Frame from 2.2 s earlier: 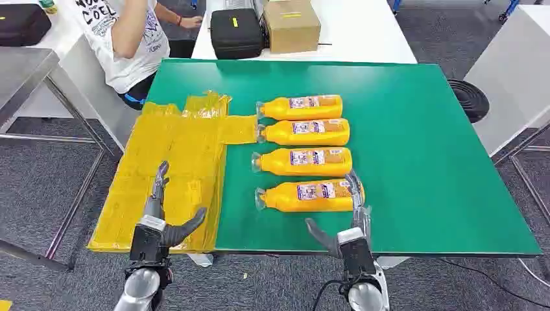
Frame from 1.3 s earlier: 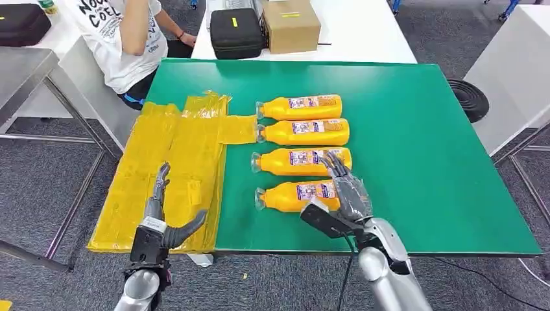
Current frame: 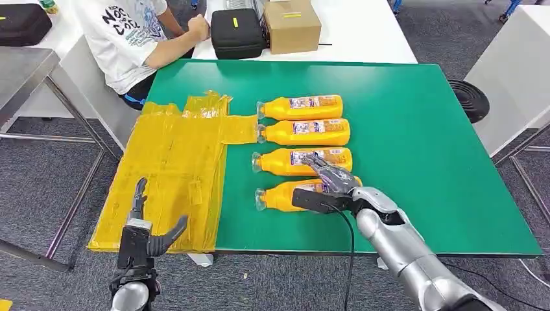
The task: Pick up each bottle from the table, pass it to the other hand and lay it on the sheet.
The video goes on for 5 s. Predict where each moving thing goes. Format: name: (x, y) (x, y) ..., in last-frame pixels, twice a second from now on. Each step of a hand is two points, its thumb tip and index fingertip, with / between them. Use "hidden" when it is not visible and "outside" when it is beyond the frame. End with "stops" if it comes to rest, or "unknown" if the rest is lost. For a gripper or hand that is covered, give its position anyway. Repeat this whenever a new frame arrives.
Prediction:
orange detergent bottle: (311, 195) (311, 193) (312, 194) (313, 194) (313, 194) (313, 195) (313, 196) (308, 196) (285, 193) (262, 190) (242, 189)
left robot hand: (185, 216)/(143, 178) (180, 217)/(138, 180) (179, 218)/(137, 182) (178, 218)/(136, 182) (178, 218)/(136, 182) (178, 218)/(136, 182) (178, 217)/(136, 182) (179, 216)/(140, 180) (187, 211)/(157, 172) (195, 207)/(173, 164) (205, 202)/(191, 156)
right robot hand: (308, 204)/(303, 159) (318, 211)/(312, 168) (329, 217)/(321, 173) (332, 219)/(325, 173) (333, 219)/(328, 173) (333, 218)/(328, 177) (332, 217)/(329, 181) (327, 217)/(325, 183) (305, 219)/(305, 181) (283, 221)/(285, 178) (263, 224)/(266, 178)

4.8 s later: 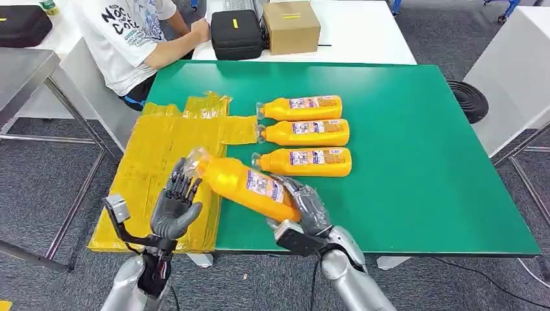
orange detergent bottle: (248, 188) (232, 190) (227, 194) (228, 197) (229, 197) (206, 180) (183, 175) (161, 173) (151, 173) (159, 177) (160, 181)
left robot hand: (199, 204)/(183, 159) (214, 199)/(202, 152) (215, 196)/(206, 150) (218, 197)/(210, 160) (222, 198)/(214, 163) (210, 182)/(193, 149) (196, 184)/(187, 152) (184, 191)/(187, 161) (177, 198)/(190, 169) (178, 204)/(199, 176) (177, 208)/(202, 180)
right robot hand: (270, 222)/(272, 176) (253, 227)/(257, 180) (247, 230)/(251, 184) (247, 232)/(249, 186) (246, 233)/(252, 183) (262, 219)/(265, 170) (288, 217)/(286, 164) (315, 218)/(308, 162) (335, 221)/(325, 162) (342, 225)/(333, 168) (344, 226)/(335, 170)
human hand on the left: (201, 20)/(210, 24) (201, 20)/(210, 24) (201, 20)/(210, 24) (201, 20)/(210, 24) (201, 20)/(210, 24) (201, 20)/(210, 24) (201, 20)/(210, 24) (201, 20)/(210, 24) (197, 16)/(205, 21) (187, 5)/(195, 12) (170, 29)/(177, 36)

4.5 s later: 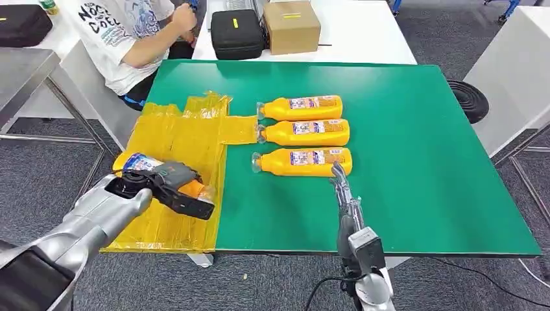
orange detergent bottle: (159, 177) (160, 181) (161, 186) (162, 187) (164, 189) (164, 190) (164, 191) (166, 189) (170, 162) (175, 120) (180, 95)
left robot hand: (178, 204)/(199, 176) (177, 208)/(202, 180) (176, 212)/(206, 183) (177, 216)/(212, 184) (183, 215)/(215, 181) (196, 202)/(218, 164) (215, 174)/(225, 127) (229, 180)/(217, 124) (231, 193)/(207, 134) (229, 196)/(202, 138) (226, 196)/(197, 141)
right robot hand: (342, 225)/(333, 168) (344, 226)/(335, 170) (345, 227)/(337, 172) (348, 226)/(340, 172) (353, 225)/(346, 172) (353, 224)/(349, 173) (350, 222)/(354, 170) (339, 188)/(358, 138) (329, 170)/(348, 121) (323, 175)/(328, 128) (324, 179)/(320, 133)
human hand on the left: (187, 5)/(195, 12) (170, 29)/(177, 36) (154, 54)/(159, 60) (152, 58)/(157, 65) (153, 56)/(158, 63) (149, 61)/(154, 67) (134, 76)/(140, 84) (135, 128)/(129, 141) (142, 139)/(131, 154) (146, 106)/(140, 121) (148, 87)/(147, 102)

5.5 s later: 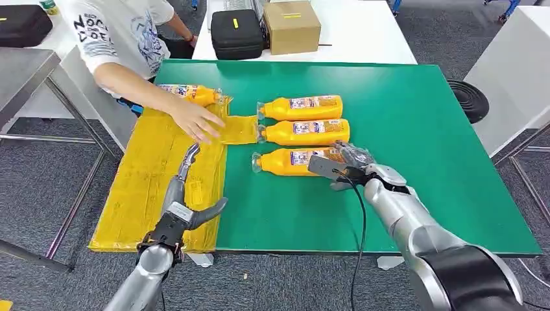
orange detergent bottle: (304, 162) (304, 162) (303, 164) (302, 166) (300, 166) (297, 165) (287, 147) (261, 151) (220, 184) (215, 186) (209, 189)
left robot hand: (226, 198)/(198, 144) (226, 199)/(198, 146) (225, 199)/(196, 146) (225, 201)/(197, 148) (225, 202)/(197, 150) (224, 203)/(195, 151) (214, 200)/(184, 152) (210, 196)/(187, 151) (218, 191)/(203, 145) (220, 192)/(206, 145) (212, 192)/(205, 160)
right robot hand: (333, 186)/(333, 144) (333, 190)/(330, 149) (330, 185)/(328, 143) (330, 189)/(325, 149) (329, 192)/(323, 154) (325, 188)/(322, 153) (312, 175)/(314, 138) (285, 183)/(289, 144) (249, 215)/(248, 174) (243, 221)/(243, 177) (235, 225)/(240, 183)
human hand on the left: (209, 112)/(225, 125) (236, 104)/(246, 114) (224, 85)/(234, 83) (187, 60)/(199, 57) (159, 38)/(171, 38) (154, 26)/(164, 27) (143, 20)/(153, 22) (140, 20)/(153, 23) (144, 19)/(158, 21) (150, 20)/(163, 22) (160, 28)/(172, 33)

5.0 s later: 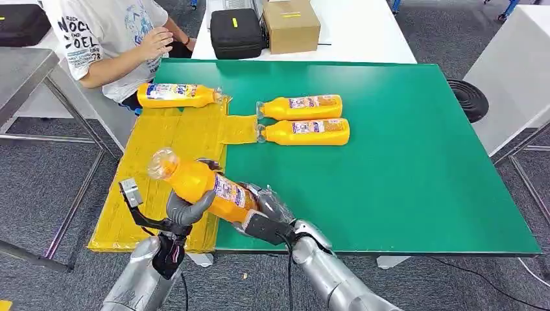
orange detergent bottle: (209, 189) (211, 191) (207, 182) (157, 120) (160, 153) (157, 166) (154, 180) (150, 180) (154, 182) (157, 185) (158, 186)
left robot hand: (212, 192)/(205, 160) (218, 196)/(209, 162) (225, 186)/(206, 155) (178, 135)/(140, 101) (174, 178)/(187, 138) (171, 189)/(185, 154) (168, 200)/(183, 170) (164, 201)/(180, 170) (167, 206)/(184, 171) (168, 210)/(188, 178) (170, 212)/(190, 179)
right robot hand: (235, 225)/(240, 183) (236, 232)/(242, 184) (241, 225)/(246, 178) (278, 218)/(274, 176) (320, 206)/(311, 160) (327, 204)/(318, 157) (334, 201)/(324, 154) stops
human hand on the left: (160, 28)/(172, 33) (168, 42)/(178, 44) (171, 46)/(180, 48) (170, 46)/(180, 49) (168, 43)/(178, 46) (169, 40)/(178, 44) (169, 38)/(179, 42) (171, 36)/(181, 40) (169, 38)/(179, 42) (157, 35)/(165, 38) (144, 40)/(153, 43)

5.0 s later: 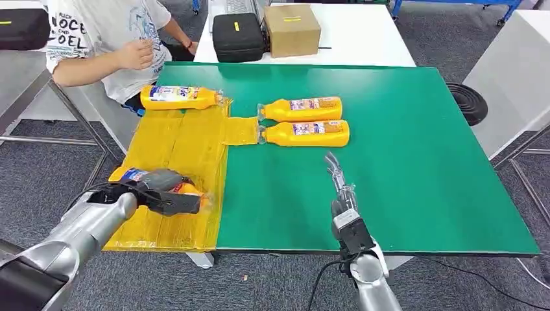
orange detergent bottle: (158, 186) (159, 188) (159, 191) (158, 194) (157, 197) (158, 197) (163, 163) (178, 119) stops
orange detergent bottle: (306, 134) (313, 161) (321, 196) (322, 206) (321, 201) (321, 202) (321, 202) (321, 202) (321, 202) (321, 197) (320, 192)
orange detergent bottle: (302, 110) (306, 125) (312, 148) (317, 167) (316, 163) (316, 163) (316, 163) (316, 163) (316, 163) (314, 162) (312, 160)
left robot hand: (170, 212)/(190, 180) (173, 216)/(200, 177) (174, 218)/(199, 179) (175, 216)/(197, 181) (178, 218)/(201, 180) (182, 215)/(202, 175) (204, 204)/(212, 161) (207, 212)/(202, 157) (194, 211)/(171, 160) (189, 212)/(166, 162) (187, 214)/(164, 164)
right robot hand: (333, 202)/(326, 156) (335, 204)/(326, 159) (335, 206)/(327, 162) (336, 210)/(328, 166) (338, 212)/(331, 168) (338, 211)/(330, 168) (333, 207)/(326, 162) (323, 204)/(326, 165) (322, 209)/(330, 163) (328, 213)/(325, 164) (330, 214)/(321, 167)
human hand on the left: (143, 40)/(152, 44) (229, 114)/(231, 128) (303, 191)/(297, 212) (287, 177)/(287, 194) (220, 111)/(226, 120) (158, 163)/(135, 182) (153, 150)/(143, 169) (165, 105)/(165, 123) (169, 73)/(174, 86) (172, 44)/(180, 51) outside
human hand on the right: (198, 45)/(197, 53) (229, 93)/(248, 94) (282, 149)/(311, 145) (284, 168)/(314, 165) (262, 137)/(289, 139) (201, 65)/(215, 72) (188, 46)/(197, 52) (172, 24)/(178, 32) (171, 14)/(178, 22) (190, 27)/(192, 35) (196, 40)/(196, 47)

